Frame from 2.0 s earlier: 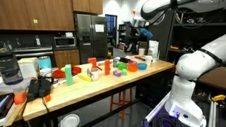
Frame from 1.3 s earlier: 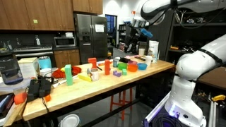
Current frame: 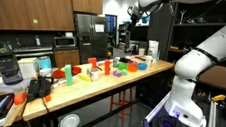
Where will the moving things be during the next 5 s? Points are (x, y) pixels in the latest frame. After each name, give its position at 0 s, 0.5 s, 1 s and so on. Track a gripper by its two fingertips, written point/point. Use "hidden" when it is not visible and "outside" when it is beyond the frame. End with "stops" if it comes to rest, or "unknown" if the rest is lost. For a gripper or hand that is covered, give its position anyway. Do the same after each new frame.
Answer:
gripper: (130, 33)/(127, 35) (121, 35)/(119, 38) (113, 40)/(113, 42) (113, 49)/(112, 49) (112, 49)/(111, 50) (107, 50)/(107, 49) (107, 54)/(106, 53) (109, 56)/(108, 55) (108, 56)/(107, 55) (106, 58)/(105, 57) (106, 59)/(105, 57)

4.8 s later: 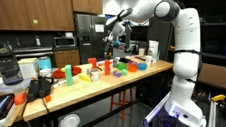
red rectangular block: (107, 67) (107, 67) (107, 67) (109, 68) (112, 69) (111, 70) stops
small blue block: hidden hidden hidden hidden (106, 64) (104, 67) (103, 68) stops
gripper: (106, 59)/(105, 57) (106, 60)/(105, 58) (107, 65)/(105, 63) (106, 66)/(105, 64) (105, 66)/(105, 66) (106, 66)/(105, 65) (107, 66)/(105, 64) (109, 67)/(105, 62) (113, 67)/(107, 63) (112, 66)/(106, 60) (108, 65)/(103, 58)

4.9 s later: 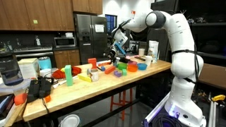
gripper: (109, 64)/(104, 58) (107, 65)/(101, 57) (107, 65)/(101, 58) (108, 66)/(102, 60) (110, 67)/(104, 63) (112, 62)/(106, 61) (112, 59)/(107, 59) (112, 60)/(107, 60) (113, 61)/(111, 62) (113, 61)/(114, 62) (113, 61)/(117, 62)

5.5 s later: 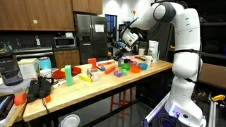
gripper: (113, 59)/(117, 60) (118, 59)/(122, 59) (120, 56)/(125, 56) (116, 58)/(119, 58) (116, 60)/(120, 61) (119, 59)/(123, 57) (120, 58)/(124, 56) (120, 58)/(124, 56) (124, 66)/(129, 65) (126, 68)/(131, 66) (125, 69)/(129, 68)

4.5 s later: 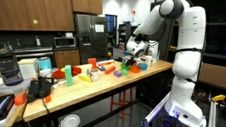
green bowl: (125, 67) (124, 66) (123, 65) (125, 64) (129, 64) (135, 63) (138, 62) (140, 62) (146, 62) (148, 60) (142, 58)
blue bowl: (143, 66) (143, 66) (143, 66) (143, 66) (143, 66) (145, 67) (148, 67) (150, 67) (156, 69) hidden hidden
gripper: (126, 68)/(131, 66) (125, 69)/(129, 68) (125, 67)/(126, 67) (127, 65)/(128, 65) (132, 63)/(132, 62) (137, 61)/(138, 61) (143, 62)/(144, 62) (143, 62)/(143, 62) (149, 61)/(149, 61) (152, 58)/(153, 57) (143, 56)/(143, 55)

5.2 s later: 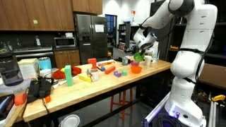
green bowl: (139, 57) (138, 57) (141, 57) (144, 56) (145, 54) (146, 51) (145, 50) (142, 48) (138, 49) (136, 52) (134, 54)
gripper: (141, 55)/(141, 55) (140, 55)/(140, 55) (142, 55)/(142, 55) (146, 54)/(146, 54) (148, 51)/(148, 51) (149, 49)/(149, 49) (148, 47)/(148, 47) (143, 45)/(143, 45) (138, 47)/(138, 46) (136, 50)/(137, 50) (135, 53)/(135, 52)

